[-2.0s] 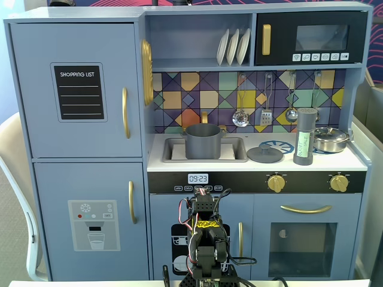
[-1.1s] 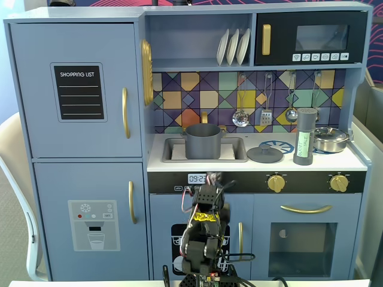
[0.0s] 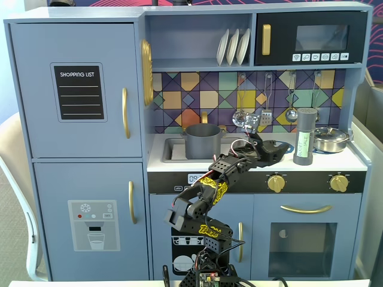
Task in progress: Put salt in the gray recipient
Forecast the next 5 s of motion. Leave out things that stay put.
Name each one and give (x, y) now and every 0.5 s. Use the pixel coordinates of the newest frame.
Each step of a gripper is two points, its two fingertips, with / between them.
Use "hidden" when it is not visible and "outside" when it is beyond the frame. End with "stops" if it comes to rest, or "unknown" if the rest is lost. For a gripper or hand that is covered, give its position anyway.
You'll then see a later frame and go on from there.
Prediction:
gray salt shaker: (305, 136) (305, 136) (305, 136) (305, 136) (305, 136) (305, 136) (299, 131) (284, 116) (270, 102) (244, 96) (216, 93)
black robot gripper: (285, 145)/(289, 145) (289, 141)/(301, 138) (293, 141)/(312, 140) (298, 138)/(320, 137) (298, 134)/(320, 132) (299, 132)/(321, 131) (293, 126)/(314, 127) (280, 112)/(297, 116) (266, 98)/(280, 105) (242, 96)/(254, 95) (216, 96)/(225, 86)

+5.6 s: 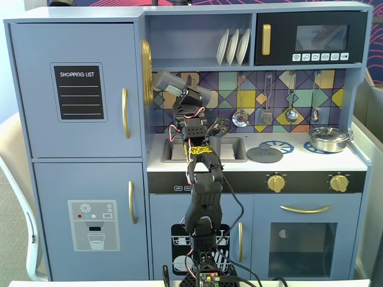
gray salt shaker: (183, 88) (185, 99) (184, 100) (182, 98) (183, 97) (184, 97) (187, 104) (180, 89) (184, 100) (208, 100) (248, 102)
black robot gripper: (184, 97)/(190, 75) (183, 107)/(194, 90) (180, 108)/(193, 92) (179, 105)/(191, 89) (179, 105)/(193, 89) (180, 104)/(194, 89) (184, 111)/(196, 96) (177, 96)/(190, 78) (183, 108)/(192, 89) (210, 108)/(211, 86) (247, 105)/(254, 91)

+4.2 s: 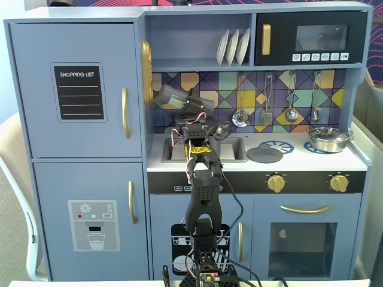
gray salt shaker: (186, 102) (222, 99) (265, 104) (292, 118) (303, 135) stops
black robot gripper: (186, 110)/(192, 88) (226, 106)/(223, 84) (262, 105)/(275, 96) (285, 117)/(306, 114) (296, 131)/(317, 129) (297, 131)/(317, 129) (297, 132)/(317, 130) (297, 134)/(319, 133) (290, 146)/(298, 146) (258, 166)/(264, 166) (226, 186)/(231, 186)

